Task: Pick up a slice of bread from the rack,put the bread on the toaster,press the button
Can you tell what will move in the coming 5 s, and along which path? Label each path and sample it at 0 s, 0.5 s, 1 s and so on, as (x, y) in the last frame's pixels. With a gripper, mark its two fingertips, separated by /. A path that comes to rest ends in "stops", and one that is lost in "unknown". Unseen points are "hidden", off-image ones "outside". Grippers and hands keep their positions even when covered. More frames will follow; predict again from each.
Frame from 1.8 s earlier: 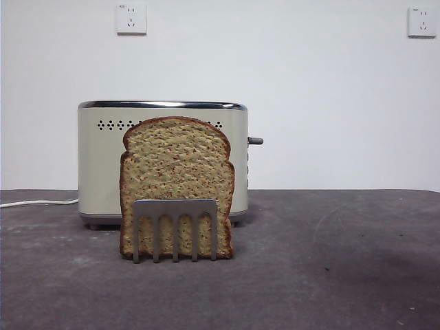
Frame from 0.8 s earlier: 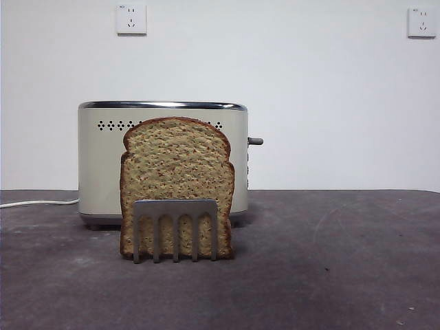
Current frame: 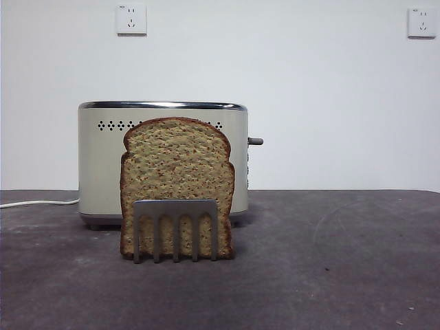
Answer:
slice of brown bread: (177, 188) (177, 188) (177, 188) (177, 188) (177, 188) (176, 189) (182, 167) (183, 56) (168, 18) (163, 45) (164, 83)
left gripper: outside outside outside (155, 60)/(159, 48) (167, 117)/(173, 103) (173, 143)/(178, 134) (179, 119)/(181, 115) outside outside (159, 16)/(161, 13) (160, 49)/(163, 45)

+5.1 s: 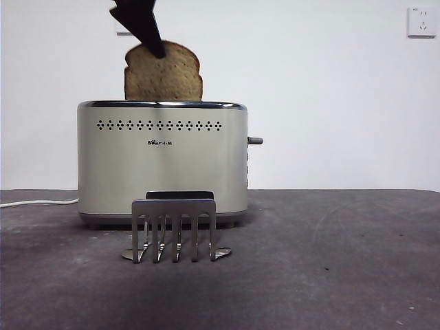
slice of brown bread: (164, 91) (166, 114) (167, 119) (167, 119) (167, 119) (167, 138) (167, 147) (166, 138) (165, 125) (165, 119) (165, 119)
grey toaster lever: (255, 141) (256, 142) (256, 142) (256, 142) (256, 142) (256, 160) (256, 173) (255, 159) (255, 147) (255, 142) (255, 142)
left gripper: (161, 57)/(163, 54) (166, 65)/(169, 63) outside outside outside outside outside outside outside outside outside
right gripper: outside (379, 12)/(382, 18) (314, 41)/(316, 45) (265, 79)/(267, 82) (255, 127)/(256, 128) (250, 153)/(252, 154) (253, 165)/(254, 167) (258, 154)/(259, 156) outside outside outside

